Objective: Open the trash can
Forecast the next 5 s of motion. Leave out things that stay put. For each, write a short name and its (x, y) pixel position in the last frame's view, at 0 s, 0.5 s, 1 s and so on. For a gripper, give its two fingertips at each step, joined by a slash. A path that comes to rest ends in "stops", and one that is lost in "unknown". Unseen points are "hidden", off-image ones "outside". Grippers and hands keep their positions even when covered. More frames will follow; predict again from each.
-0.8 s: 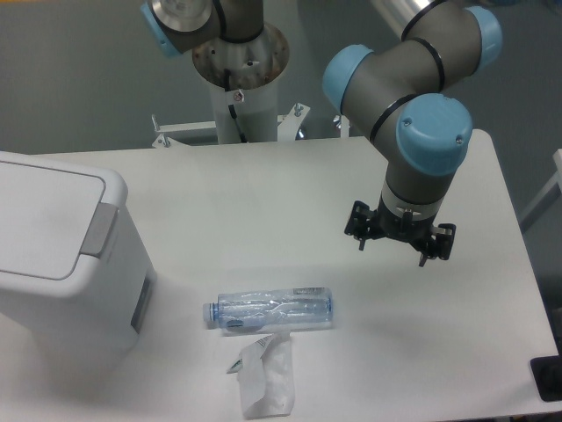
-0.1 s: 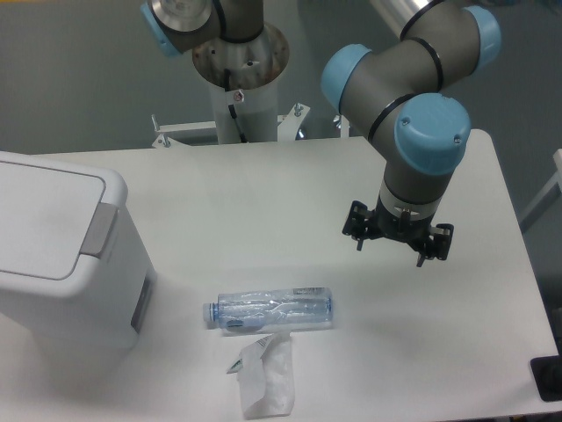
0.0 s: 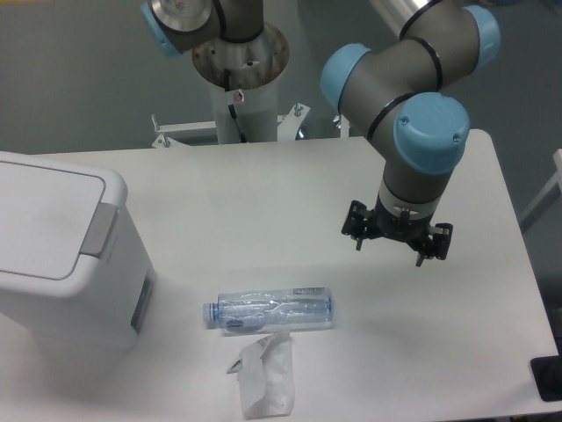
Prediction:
gripper: (417, 262)/(362, 247) (408, 260)/(351, 250) (394, 277)/(336, 277) (319, 273)/(255, 265) (232, 262)/(165, 248) (189, 251)/(119, 235) (176, 255)/(107, 238) (174, 248)/(106, 231) (169, 252)/(103, 235) (172, 255)/(105, 240) (171, 256)/(105, 240)

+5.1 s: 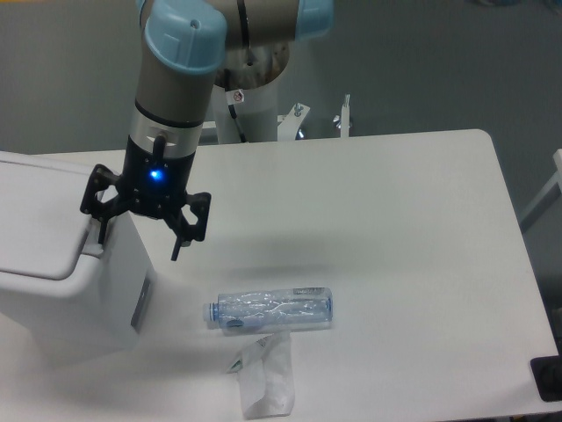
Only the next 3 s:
gripper: (171, 256)/(105, 240) (171, 256)/(105, 240) (170, 254)/(103, 238) (212, 263)/(143, 252) (338, 275)/(277, 277) (405, 271)/(347, 273) (426, 265)/(368, 265)

